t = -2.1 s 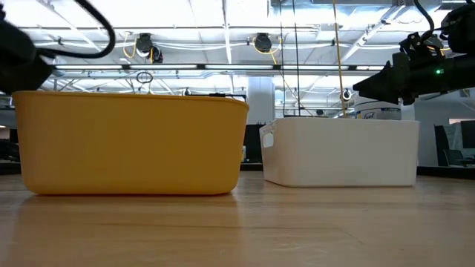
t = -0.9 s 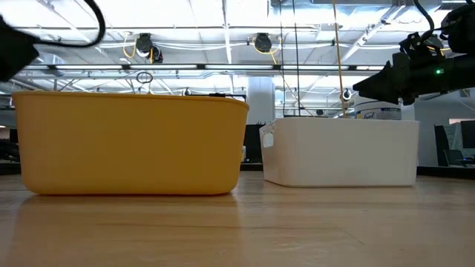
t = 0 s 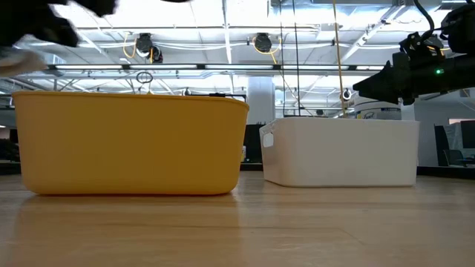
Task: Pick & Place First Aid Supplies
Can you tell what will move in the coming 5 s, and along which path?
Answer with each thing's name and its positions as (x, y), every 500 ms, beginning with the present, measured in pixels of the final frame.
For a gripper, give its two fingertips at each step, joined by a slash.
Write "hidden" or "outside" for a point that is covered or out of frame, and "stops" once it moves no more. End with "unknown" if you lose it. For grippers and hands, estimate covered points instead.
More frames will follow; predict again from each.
beige bandage roll: (16, 62) (136, 96) hidden hidden hidden hidden hidden hidden hidden hidden hidden
robot's left gripper: outside (110, 92)/(110, 92) (126, 120)/(122, 113) (80, 78)/(42, 43) outside outside outside outside outside outside (67, 54)/(67, 54)

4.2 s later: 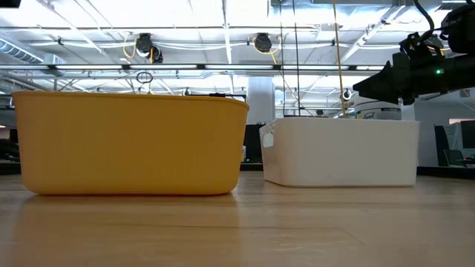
robot's left gripper: outside outside (102, 63)/(102, 63) (146, 86)/(146, 86) (165, 131)/(165, 131) (160, 109)/(166, 96) (112, 77)/(132, 59) outside outside outside outside

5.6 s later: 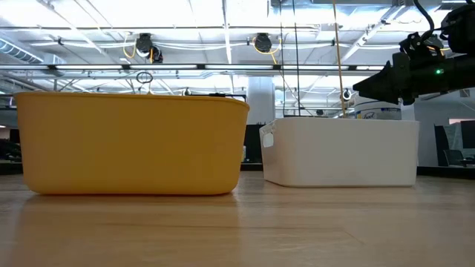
yellow plastic bin: (131, 142) (131, 142) (131, 142) (131, 142) (131, 142) (128, 141) (114, 134) (99, 127) (93, 125) (111, 132) (138, 140)
beige bandage roll: hidden hidden (87, 45) (140, 102) hidden hidden hidden hidden hidden hidden hidden
robot's left gripper: outside outside (83, 52)/(84, 51) (140, 103)/(140, 103) (137, 130)/(147, 129) (111, 118)/(154, 114) (31, 94)/(97, 91) outside outside/(44, 8) outside (51, 127)/(133, 125)

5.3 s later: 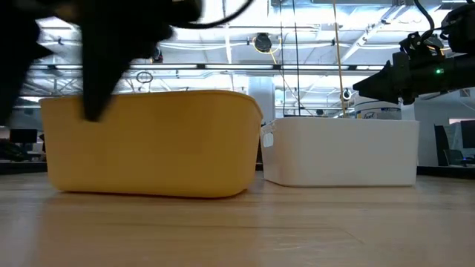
white gauze roll: hidden hidden hidden hidden hidden (2, 27) (125, 70) hidden hidden hidden hidden
robot's left gripper: (2, 120)/(93, 118) outside outside outside outside outside (118, 78)/(118, 78) (166, 121)/(166, 120) (174, 116)/(182, 95) (176, 77)/(183, 72) (126, 54)/(143, 50)

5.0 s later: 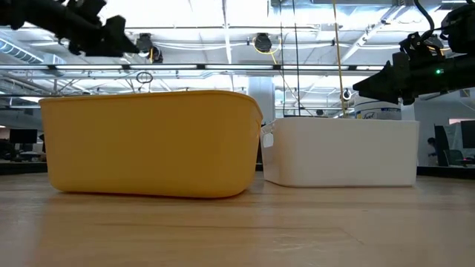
robot's left gripper: (126, 54)/(143, 50) (103, 83)/(122, 79) (98, 91)/(116, 89) (85, 90)/(106, 92) (114, 89)/(127, 82) stops

